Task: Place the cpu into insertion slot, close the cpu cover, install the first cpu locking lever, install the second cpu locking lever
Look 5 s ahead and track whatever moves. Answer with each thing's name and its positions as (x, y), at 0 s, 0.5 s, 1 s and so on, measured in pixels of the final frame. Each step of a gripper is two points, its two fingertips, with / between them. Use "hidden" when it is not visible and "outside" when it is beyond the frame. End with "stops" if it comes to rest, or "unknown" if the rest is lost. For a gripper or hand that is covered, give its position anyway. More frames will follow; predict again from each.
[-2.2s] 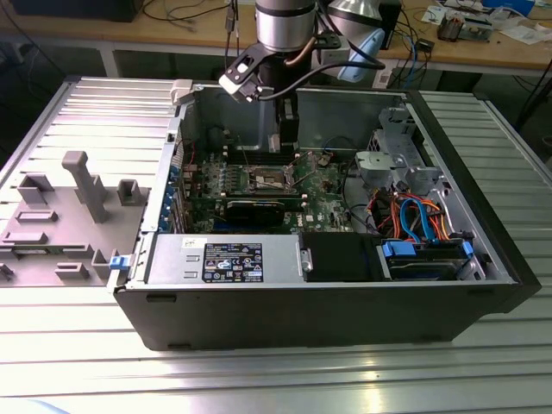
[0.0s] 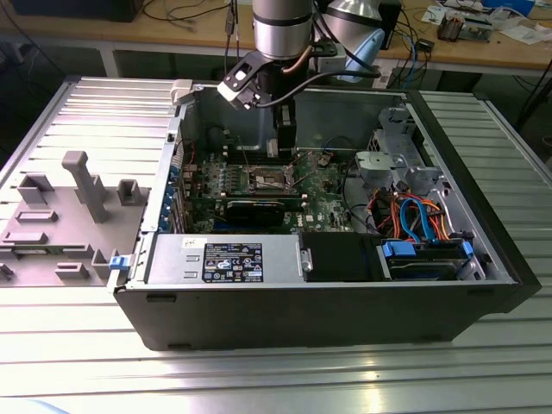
silver square CPU: (281, 148) (281, 149) (281, 149) (279, 154) (276, 158) (276, 159) (276, 159) (276, 161) stops
gripper: (284, 161)/(283, 144) (284, 161)/(283, 144) (284, 161)/(282, 145) (279, 170)/(278, 154) (279, 171)/(278, 154) (279, 171)/(278, 155) (279, 172)/(278, 155) (278, 174)/(277, 158) stops

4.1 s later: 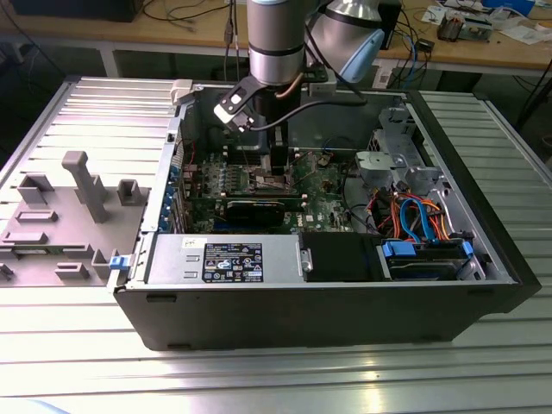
gripper: (278, 176)/(276, 160) (278, 177)/(276, 160) (278, 177)/(276, 160) (277, 177)/(276, 161) (277, 178)/(276, 161) (277, 178)/(276, 161) (277, 178)/(276, 162) (277, 180)/(275, 163) (275, 184)/(274, 167) stops

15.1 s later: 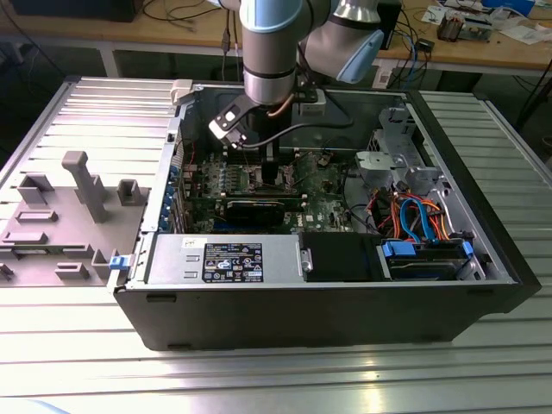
gripper: (269, 188)/(268, 171) (269, 188)/(268, 171) (269, 191)/(268, 169) (268, 191)/(268, 169) (268, 190)/(267, 168) (268, 190)/(267, 168) (268, 190)/(267, 168) (268, 185)/(268, 163) (269, 178)/(268, 163) (269, 174)/(268, 168) (269, 171)/(269, 171)

